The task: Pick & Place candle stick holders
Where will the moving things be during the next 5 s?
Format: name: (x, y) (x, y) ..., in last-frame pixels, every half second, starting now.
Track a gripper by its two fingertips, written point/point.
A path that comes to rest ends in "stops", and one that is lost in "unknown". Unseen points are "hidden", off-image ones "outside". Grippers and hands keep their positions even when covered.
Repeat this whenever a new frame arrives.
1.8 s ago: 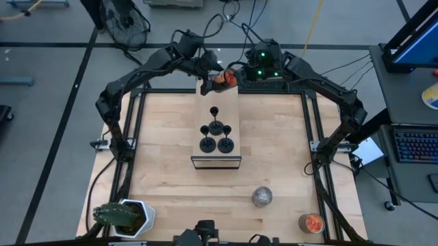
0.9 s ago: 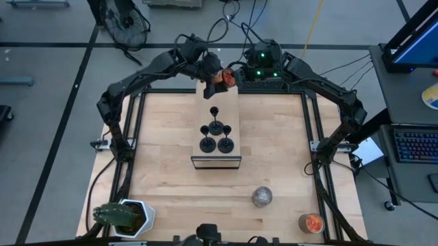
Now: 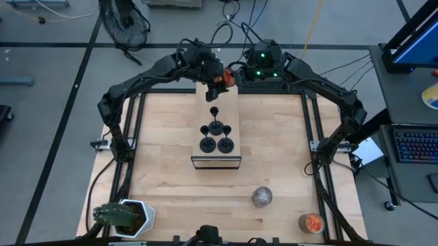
orange-red candle in glass jar: (224, 79) (224, 79) (215, 71) (210, 70) (211, 78) (213, 80) (213, 81) (213, 81) (212, 82) (207, 85) (204, 87)
robot's left gripper: (225, 71)/(227, 88) (225, 73)/(227, 89) (213, 65)/(217, 79) (211, 72)/(215, 83) (213, 80)/(216, 90) (214, 81)/(218, 92) (214, 83)/(218, 93) (213, 83)/(218, 93) (210, 88)/(215, 98) (204, 85)/(209, 96) (203, 85)/(208, 97)
robot's right gripper: (230, 76)/(230, 76) (230, 77)/(230, 77) (229, 74)/(231, 73) (241, 73)/(243, 72) stops

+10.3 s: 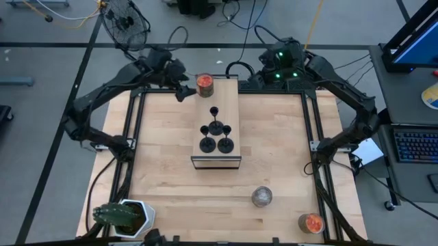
robot's left gripper: (189, 80)/(196, 92) (185, 90)/(188, 104) (175, 99)/(179, 112) (177, 107)/(180, 120) (180, 114)/(183, 128) (182, 117)/(183, 132) stops
robot's right gripper: (248, 79)/(250, 78) (271, 109)/(272, 108) (271, 147)/(272, 146) (267, 171)/(268, 170) (268, 186)/(269, 185) (272, 186)/(272, 185) (271, 184)/(272, 183) (268, 188)/(273, 183) (268, 192)/(272, 187) (266, 193)/(270, 188) (267, 190)/(268, 190)

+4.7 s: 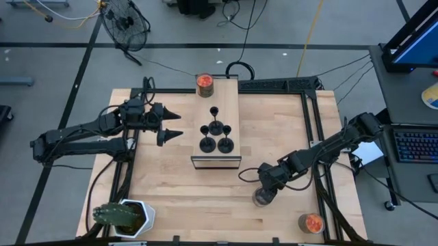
silver-grey candle in glass jar: (262, 197) (261, 200) (267, 182) (269, 143) (265, 107) (248, 86) (237, 79) (234, 81) (231, 83) (230, 86) (228, 88)
robot's left gripper: (181, 117)/(183, 132) (181, 117)/(183, 132) (181, 117)/(183, 132) (182, 116)/(184, 131) (176, 113)/(178, 129) stops
robot's right gripper: (266, 193)/(269, 189) (268, 190)/(268, 190) (274, 174)/(274, 174) (283, 132)/(283, 132) (273, 99)/(273, 99) (255, 77)/(255, 77) (244, 71)/(244, 71) (240, 71)/(240, 71) (238, 75)/(238, 75) (236, 75)/(236, 75) (235, 78)/(235, 78)

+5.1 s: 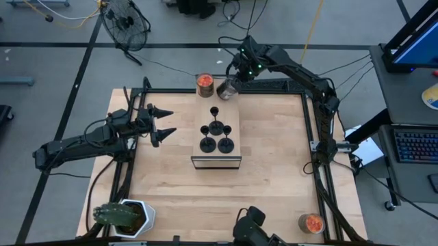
robot's right gripper: (235, 80)/(235, 80) (233, 79)/(233, 78) (233, 76)/(234, 76) (229, 76)/(229, 75) (228, 75)/(229, 74) (227, 75)/(229, 72) (235, 77)/(237, 74) (238, 87)/(238, 86) (233, 85)/(233, 85) (236, 80)/(236, 80) (232, 92)/(232, 92)

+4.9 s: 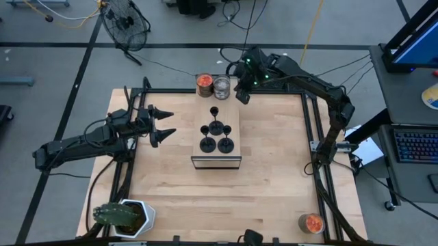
robot's right gripper: (234, 90)/(234, 90) (225, 97)/(225, 97) (221, 96)/(221, 96) (223, 92)/(223, 92) (224, 88)/(224, 88) (237, 96)/(237, 96) (278, 129)/(278, 129) (299, 175)/(299, 175) (302, 203)/(302, 203) (311, 219)/(311, 219) (314, 217)/(314, 217)

